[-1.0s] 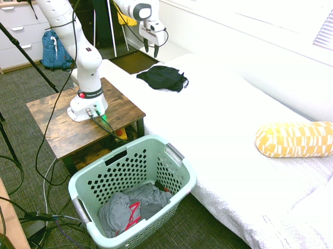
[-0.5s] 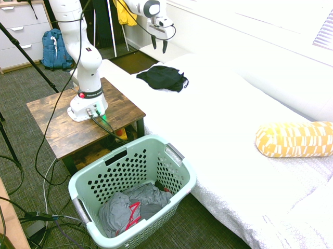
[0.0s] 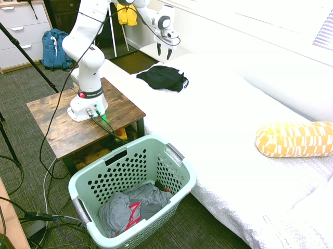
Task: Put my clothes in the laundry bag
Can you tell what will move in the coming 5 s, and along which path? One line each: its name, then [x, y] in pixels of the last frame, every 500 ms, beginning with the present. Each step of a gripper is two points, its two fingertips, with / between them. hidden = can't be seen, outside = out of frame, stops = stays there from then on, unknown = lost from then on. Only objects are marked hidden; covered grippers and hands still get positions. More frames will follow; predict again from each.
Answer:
black garment: [163, 78] [163, 78] [163, 78] [163, 79] [163, 79] [163, 78] [162, 72] [157, 51] [142, 85] [128, 118] [119, 164]
robot gripper: [159, 56]/[168, 60] [158, 69]/[168, 74] [159, 75]/[168, 79] [160, 77]/[167, 80] [161, 76]/[166, 78] [162, 75]/[164, 76] [159, 58]/[162, 59] [159, 27]/[162, 28] [145, 54]/[148, 56] [131, 82]/[134, 84] [123, 118]/[128, 120]

